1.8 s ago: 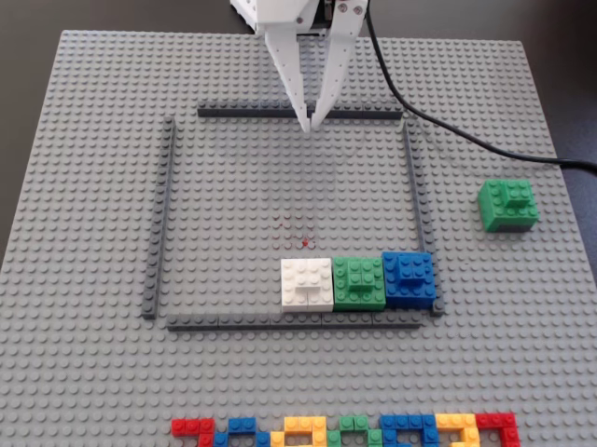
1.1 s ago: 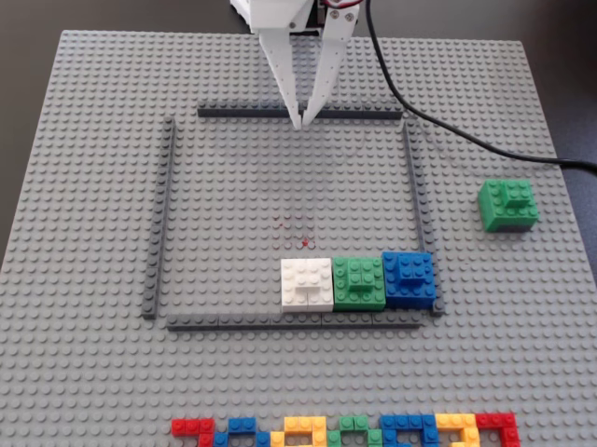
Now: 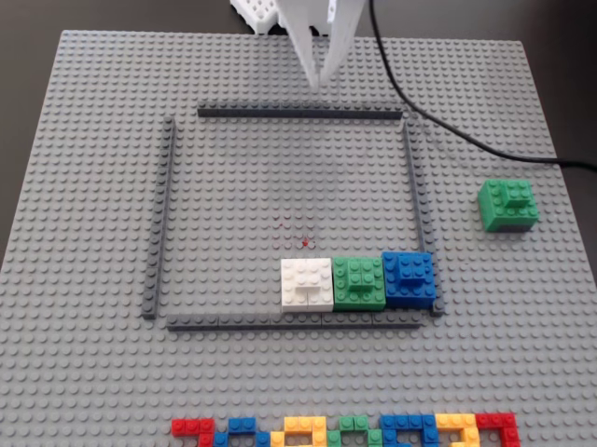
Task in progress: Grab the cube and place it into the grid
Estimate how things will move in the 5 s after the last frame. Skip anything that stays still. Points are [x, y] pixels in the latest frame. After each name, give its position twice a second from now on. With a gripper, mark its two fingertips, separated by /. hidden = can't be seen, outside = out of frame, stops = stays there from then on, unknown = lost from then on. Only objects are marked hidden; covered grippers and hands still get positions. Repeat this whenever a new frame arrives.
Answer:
green cube with dark base: [508, 206] [508, 206] [508, 206] [508, 206] [508, 206] [508, 206] [508, 206] [507, 206] [505, 206] [504, 203] [492, 186]
white gripper: [315, 90]/[323, 86] [355, 41]/[364, 36] [411, 72]/[435, 70] [467, 104]/[506, 105] [523, 135]/[576, 139] [511, 166]/[580, 170] [501, 193]/[580, 196] [499, 197]/[560, 200] [498, 197]/[535, 197] [496, 194]/[528, 192] [486, 177]/[517, 173]

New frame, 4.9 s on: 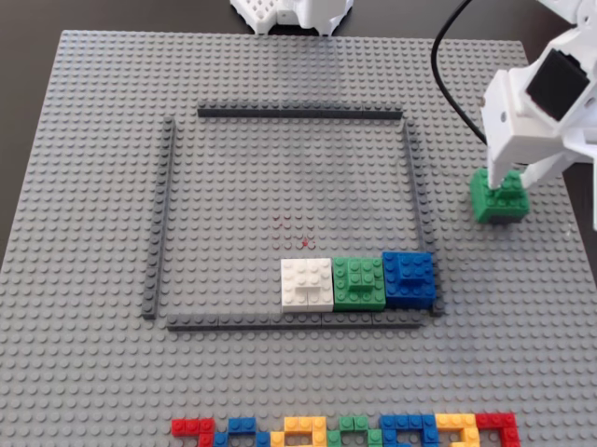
green cube with dark base: [499, 197] [466, 144] [433, 91] [318, 97] [268, 145] [258, 188] [252, 227] [246, 266] [249, 279] [256, 284] [249, 286]
white gripper: [493, 188]/[524, 185] [455, 131]/[489, 126] [416, 74]/[454, 67] [301, 76]/[338, 73] [251, 127]/[288, 127] [240, 170]/[277, 170] [235, 209]/[271, 209] [229, 248]/[265, 248] [233, 263]/[267, 263] [240, 268]/[273, 268] [232, 269]/[266, 269]

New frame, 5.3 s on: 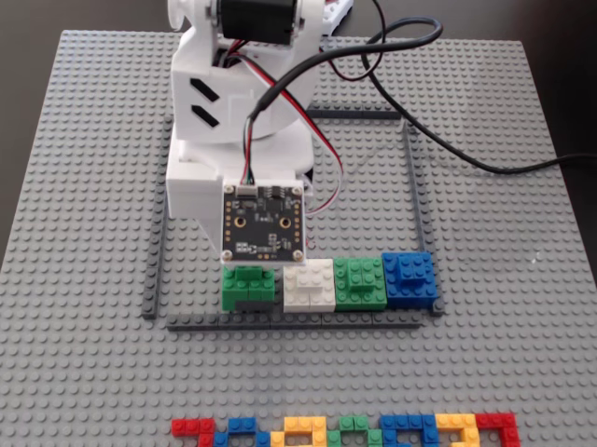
white gripper: [231, 269]/[266, 269] [240, 270]/[274, 270] [240, 274]/[281, 275] [233, 274]/[295, 278] [230, 272]/[291, 277] [231, 241]/[277, 246] [250, 179]/[273, 180] [275, 96]/[285, 89] [292, 25]/[300, 21] [287, 79]/[296, 75] [285, 122]/[293, 119]

